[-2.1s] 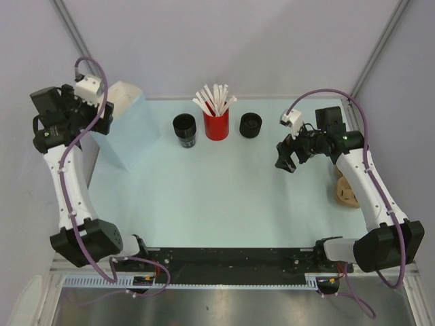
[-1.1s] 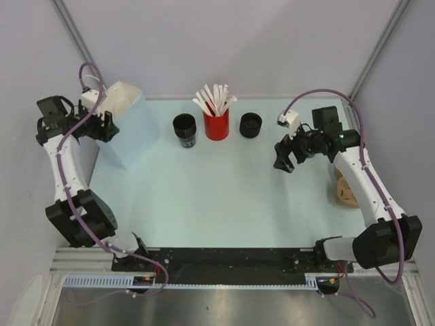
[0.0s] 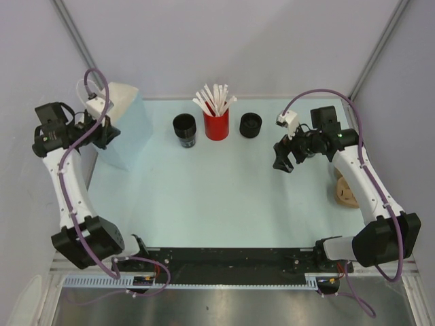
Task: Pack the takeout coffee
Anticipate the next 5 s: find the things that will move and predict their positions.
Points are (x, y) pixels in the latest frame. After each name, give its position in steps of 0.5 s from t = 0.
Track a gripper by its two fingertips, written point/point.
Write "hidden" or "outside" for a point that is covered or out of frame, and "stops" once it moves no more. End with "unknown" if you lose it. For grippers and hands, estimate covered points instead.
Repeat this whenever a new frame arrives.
light blue paper bag: (122, 126) (120, 125) (120, 125) (120, 125) (120, 125) (120, 125) (121, 127) (134, 137) (152, 149) (177, 156) (203, 164)
robot's left gripper: (120, 131)/(120, 131) (111, 126)/(130, 140) (103, 113)/(123, 124) (101, 109)/(120, 119) (102, 112)/(118, 120) (109, 119)/(115, 122) (118, 122)/(118, 122) (128, 132)/(128, 132) (144, 149)/(144, 149) (165, 158)/(165, 158) (192, 163)/(192, 163)
robot's right gripper: (274, 166)/(286, 150) (275, 165)/(288, 149) (275, 165)/(288, 149) (274, 166)/(287, 150) (274, 166)/(286, 150) (274, 166)/(286, 151) (274, 166)/(286, 151) (274, 166)/(286, 151) (275, 166)/(287, 151) (288, 158)/(303, 144) (341, 170)/(360, 155)

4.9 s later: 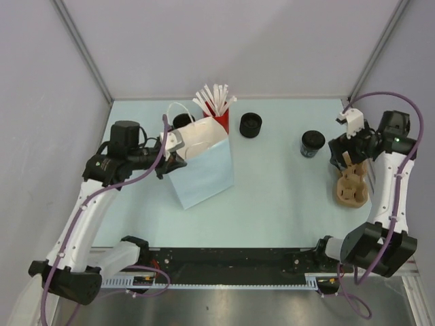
light blue paper bag: (200, 162) (210, 170) stops
brown pulp cup carrier: (350, 181) (350, 181) (350, 181) (350, 181) (350, 181) (350, 181) (351, 178) (351, 175) (349, 169) (351, 170) (353, 173)
robot's left gripper: (187, 164)/(187, 164) (199, 157)/(204, 172) (184, 141)/(195, 166) (172, 140)/(186, 162) (171, 140)/(185, 161) (171, 140)/(186, 162) (172, 141)/(186, 162) stops
robot's right gripper: (331, 161)/(351, 147) (350, 186)/(362, 168) (353, 187)/(361, 169) (347, 184)/(354, 165) (348, 185)/(353, 169) (348, 180)/(351, 173) (351, 175)/(352, 171) (350, 173)/(351, 169) (347, 162)/(350, 159) (344, 168)/(348, 166) (352, 169)/(356, 167)

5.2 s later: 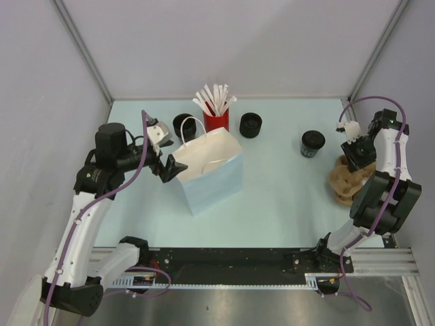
brown pulp cup carrier: (353, 173) (347, 174) (345, 174) (344, 174) (344, 171) (344, 157) (324, 135) (288, 118) (250, 112) (226, 122) (210, 135)
robot's left gripper: (174, 143)/(187, 165) (174, 144)/(188, 166) (174, 145)/(188, 167) (174, 145)/(187, 167) (174, 145)/(187, 167) (172, 140)/(186, 162) (155, 104)/(176, 126) (170, 111)/(187, 130) (180, 116)/(192, 131) (181, 111)/(194, 126) (181, 108)/(194, 123)
robot's right gripper: (351, 171)/(355, 169) (346, 175)/(359, 168) (342, 175)/(354, 168) (339, 176)/(349, 171) (341, 176)/(346, 173) (350, 160)/(357, 156) (326, 137)/(332, 132) (289, 112)/(296, 106) (250, 115)/(256, 109) (213, 132)/(217, 126) (203, 142)/(207, 137)

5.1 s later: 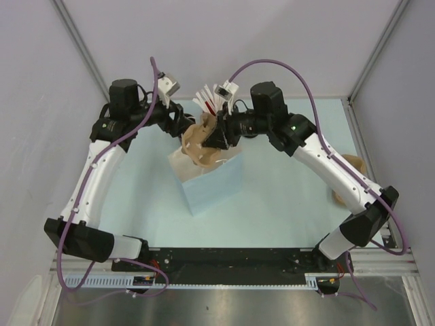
light blue paper bag: (208, 170) (208, 170) (208, 170) (208, 170) (208, 170) (208, 170) (207, 169) (203, 167) (198, 164) (197, 161) (196, 159)
brown pulp cup carrier: (207, 139) (207, 146) (213, 145) (213, 146) (212, 148) (214, 147) (214, 146) (214, 144) (207, 149) (204, 150) (200, 149)
robot's left gripper: (181, 109)/(194, 123) (183, 110)/(193, 120) (187, 114)/(193, 120) (189, 118)/(191, 120) (187, 119)/(192, 124) (188, 118)/(195, 127) (193, 124)/(193, 124) (194, 129)/(194, 129) (195, 131)/(195, 131) (186, 125)/(186, 125) (182, 124)/(182, 124)
robot's right gripper: (202, 144)/(206, 139) (201, 151)/(204, 148) (209, 150)/(212, 147) (209, 149)/(212, 147) (208, 153)/(211, 151) (210, 151)/(213, 149) (210, 150)/(213, 148) (211, 148)/(214, 147) (205, 155)/(209, 152) (205, 153)/(210, 148) (201, 152)/(206, 146)

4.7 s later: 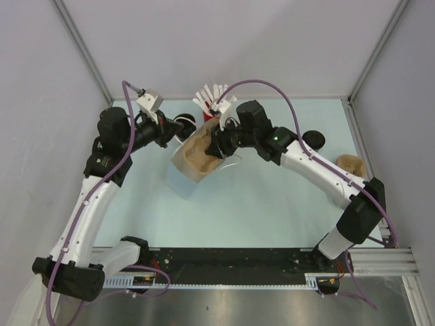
brown pulp cup carrier: (204, 149) (199, 148) (201, 143) (201, 142) (201, 140) (201, 140) (196, 144) (193, 147) (192, 148) (190, 150) (191, 154)
robot's left gripper: (183, 124)/(183, 124) (182, 125)/(182, 125) (182, 126)/(182, 126) (182, 125)/(182, 125) (182, 126)/(182, 126) (182, 126)/(182, 126) (182, 126)/(182, 126) (178, 124)/(178, 124) (176, 121)/(176, 121) (171, 118)/(171, 118) (166, 116)/(166, 116)
robot's right gripper: (206, 152)/(210, 147) (200, 149)/(204, 144) (200, 146)/(205, 142) (199, 148)/(203, 144) (197, 148)/(202, 143) (201, 143)/(206, 140) (197, 149)/(202, 145) (198, 148)/(204, 144) (198, 150)/(203, 145) (196, 154)/(201, 149) (195, 160)/(200, 154)

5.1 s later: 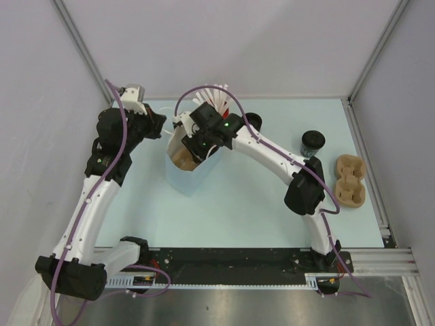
light blue paper bag: (193, 157) (192, 158) (189, 163) (188, 167) (190, 168) (200, 169) (190, 170) (192, 169) (194, 166) (196, 163) (199, 168)
brown pulp cup carrier: (191, 154) (190, 157) (189, 162) (188, 167) (188, 170) hidden hidden hidden hidden hidden hidden
robot's left gripper: (164, 116)/(164, 116) (156, 115)/(156, 115) (151, 116)/(151, 116) (150, 117)/(150, 117) (151, 118)/(151, 118) (155, 118)/(155, 118) (164, 119)/(164, 119) (166, 120)/(166, 120) (166, 120)/(166, 120) (168, 108)/(168, 108) (177, 117)/(177, 117)
robot's right gripper: (196, 161)/(201, 156) (195, 164)/(199, 158) (192, 170)/(197, 164) (191, 179)/(198, 167) (181, 172)/(190, 153) (176, 152)/(185, 127) (176, 159)/(186, 136) (189, 150)/(193, 121) (207, 165)/(207, 145) (205, 150)/(205, 150) (215, 165)/(215, 165)

